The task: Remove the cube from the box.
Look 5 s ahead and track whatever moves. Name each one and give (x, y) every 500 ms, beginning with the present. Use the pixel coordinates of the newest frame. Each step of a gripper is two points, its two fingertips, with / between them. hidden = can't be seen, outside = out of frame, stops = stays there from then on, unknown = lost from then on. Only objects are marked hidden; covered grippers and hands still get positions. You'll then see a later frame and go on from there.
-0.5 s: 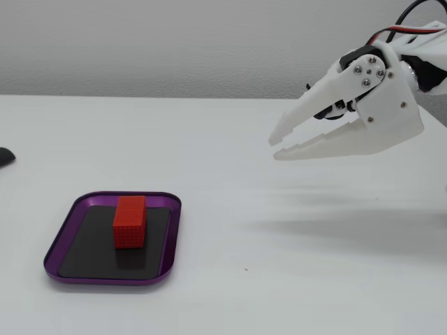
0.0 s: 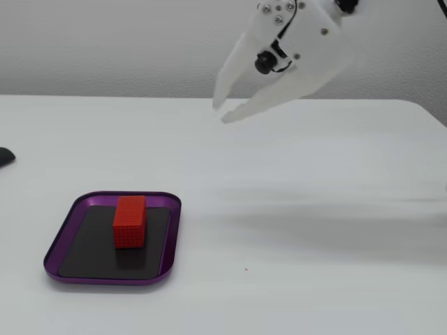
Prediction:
red block: (130, 222) (130, 222) (130, 222) (130, 211) (128, 153) (126, 96) (173, 89) (239, 166) (265, 215) (271, 222) (263, 231)
white robot gripper: (216, 107)/(223, 121) (170, 144)/(198, 161) (125, 181)/(173, 202) (90, 200)/(151, 224) (95, 148)/(144, 172) (99, 95)/(137, 119) (150, 87)/(179, 114) (216, 162)/(249, 183) (241, 210)/(279, 225) (248, 217)/(285, 232) (251, 220)/(288, 238)

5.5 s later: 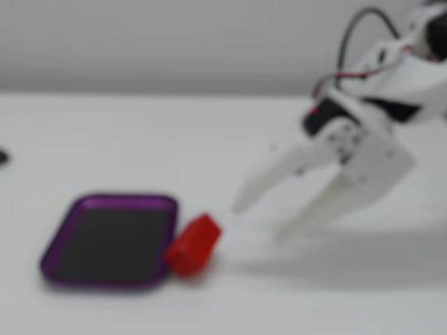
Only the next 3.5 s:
red block: (193, 246) (197, 251) (200, 254) stops
white robot gripper: (236, 210)/(277, 239) outside outside (246, 96)/(270, 149) (263, 131)/(271, 153) (267, 140)/(272, 154) stops

